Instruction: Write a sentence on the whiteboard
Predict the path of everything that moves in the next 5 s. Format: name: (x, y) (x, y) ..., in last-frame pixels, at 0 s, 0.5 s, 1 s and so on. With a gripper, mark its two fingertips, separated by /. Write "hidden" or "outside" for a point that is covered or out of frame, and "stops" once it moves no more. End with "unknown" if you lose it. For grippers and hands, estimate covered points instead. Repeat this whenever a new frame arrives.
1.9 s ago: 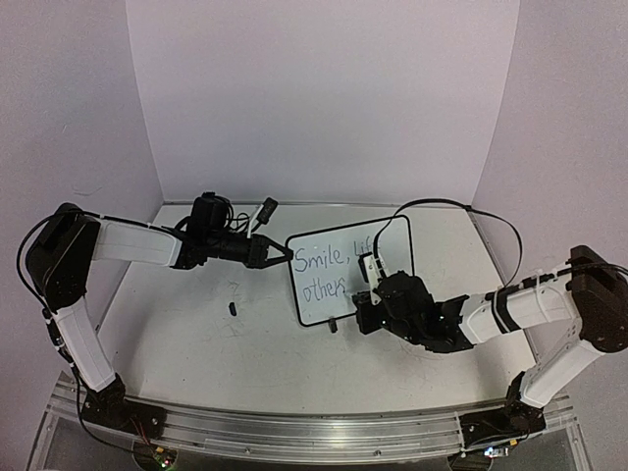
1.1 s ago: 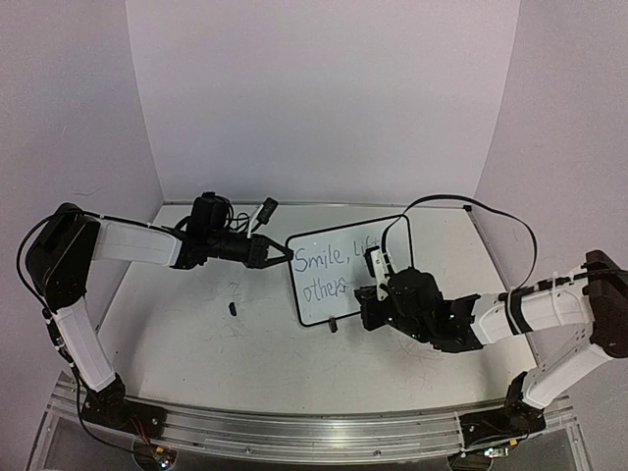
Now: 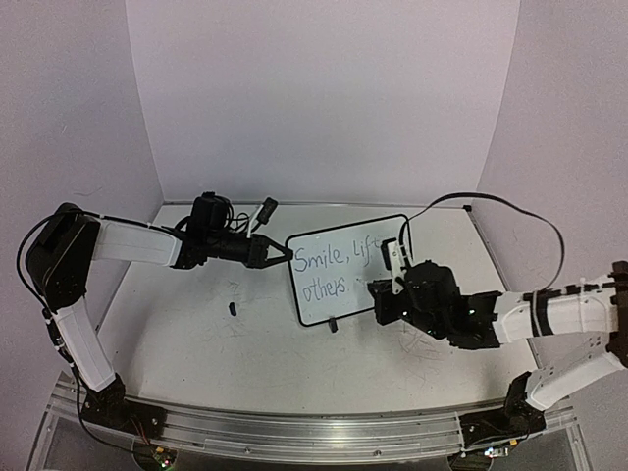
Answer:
white marker pen: (378, 289) (400, 271) (421, 252) (416, 252) (402, 256) (376, 257) (325, 251) (314, 248) (315, 245) stops
dark blue marker cap: (233, 309) (233, 309) (233, 309) (233, 308) (234, 308) (242, 293) (264, 250) (269, 236) stops
robot's left gripper: (291, 255)/(291, 255) (275, 236)/(285, 239) (216, 231)/(240, 227) (216, 294)/(239, 290) (232, 308)/(240, 309) (242, 292)/(245, 292) (260, 235)/(260, 235) (265, 230)/(265, 230) stops
robot's right gripper: (371, 286)/(373, 286) (407, 261)/(409, 261) (417, 245)/(420, 245) (404, 255)/(407, 254) (400, 254)/(403, 254) (370, 258)/(373, 258) (323, 257)/(324, 256) (312, 248)/(312, 247) (314, 246)/(314, 245) stops

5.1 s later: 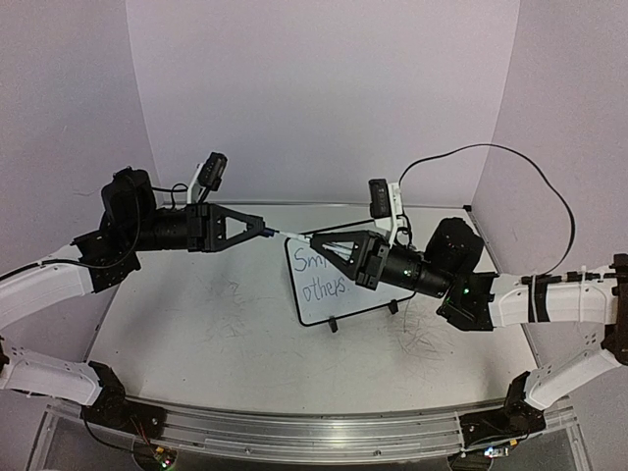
white marker pen: (314, 242) (312, 244) (312, 242) (313, 242) (309, 243) (308, 247) (309, 244) (309, 244) (305, 243) (301, 232) (325, 211)
dark blue marker cap: (267, 233) (267, 231) (267, 231) (267, 233) (264, 230) (263, 230) (263, 231) (266, 233) (265, 232) (264, 220) (291, 197)
robot's left gripper: (263, 226)/(263, 225) (263, 225)/(263, 225) (263, 224)/(263, 224) (264, 227)/(263, 227) (259, 224)/(259, 223) (259, 223)/(259, 223) (259, 224)/(259, 224) (261, 226)/(261, 225) (261, 226)/(261, 225) (263, 216)/(263, 216) (274, 203)/(273, 204)
robot's right gripper: (313, 242)/(314, 241) (310, 245)/(311, 244) (310, 242)/(311, 242) (313, 242)/(313, 241) (310, 244)/(310, 244) (309, 247)/(310, 246) (310, 245)/(310, 245) (310, 246)/(310, 245) (305, 244)/(305, 244) (279, 228)/(280, 228) (295, 217)/(295, 216)

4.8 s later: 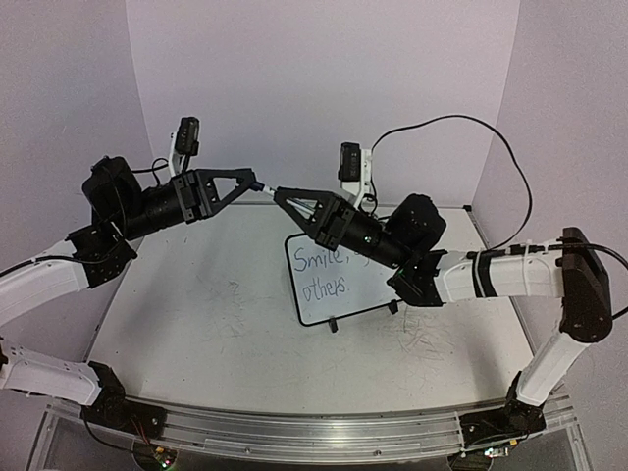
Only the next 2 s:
white marker pen: (292, 202) (386, 230) (443, 285) (443, 303) (440, 309)
dark blue marker cap: (257, 186) (357, 220) (421, 281) (427, 296) (424, 296)
robot's left gripper: (260, 183)/(260, 183) (271, 230)/(281, 232) (250, 225)/(273, 225) (246, 222)/(269, 224) (229, 192)/(258, 196)
robot's right gripper: (275, 198)/(275, 198) (375, 225)/(376, 225) (460, 281)/(461, 282) (439, 297)/(445, 305) (478, 254)/(498, 274)

